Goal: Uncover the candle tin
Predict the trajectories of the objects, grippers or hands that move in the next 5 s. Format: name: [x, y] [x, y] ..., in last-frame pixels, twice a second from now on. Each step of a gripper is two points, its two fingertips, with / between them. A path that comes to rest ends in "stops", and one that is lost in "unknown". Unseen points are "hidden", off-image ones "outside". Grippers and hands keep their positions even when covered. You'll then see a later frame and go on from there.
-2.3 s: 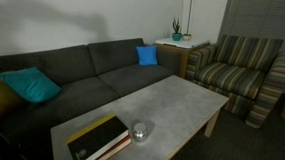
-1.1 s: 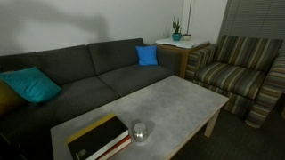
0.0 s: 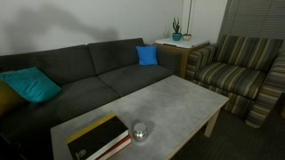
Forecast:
gripper: outside outside/[150, 13] outside/[155, 14] [184, 23]/[155, 33] [177, 31]/[151, 39] [167, 40]/[144, 47] [150, 65]/[131, 69] [151, 66]/[131, 70] [144, 86]/[125, 86] [144, 85]/[125, 85] [149, 103]/[130, 102]

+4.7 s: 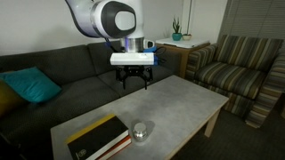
gripper: [146, 88]/[127, 88] [149, 110]/[131, 107] [150, 121]/[133, 117] [148, 121]/[132, 116] [149, 128]/[135, 120] [149, 131]/[136, 123] [147, 133]/[136, 124] [145, 133]/[135, 123] [143, 133]/[134, 123] [144, 130]/[135, 120] [142, 133]/[133, 122]

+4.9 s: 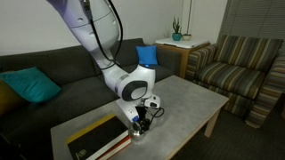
silver candle tin lid: [137, 128] [137, 128] [137, 128] [137, 127] [137, 127] [137, 126] [135, 126] [135, 131] [138, 142] [142, 154] [148, 156]
gripper: [142, 133]/[133, 122] [141, 132]/[134, 124] [141, 133]/[134, 124] [141, 132]/[134, 124] [141, 133]/[134, 125] [141, 131]/[132, 124] [140, 130]/[131, 124] [140, 134]/[130, 127] [144, 147]/[134, 138] outside/[137, 150] outside/[143, 154]

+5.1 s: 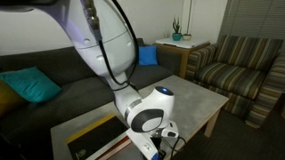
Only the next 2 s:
silver candle tin lid: [148, 156] [150, 151] [151, 148] stops
gripper: outside/[144, 153] [156, 156]/[147, 146] [156, 152]/[145, 141] [157, 148]/[144, 137] [163, 141]/[149, 132]

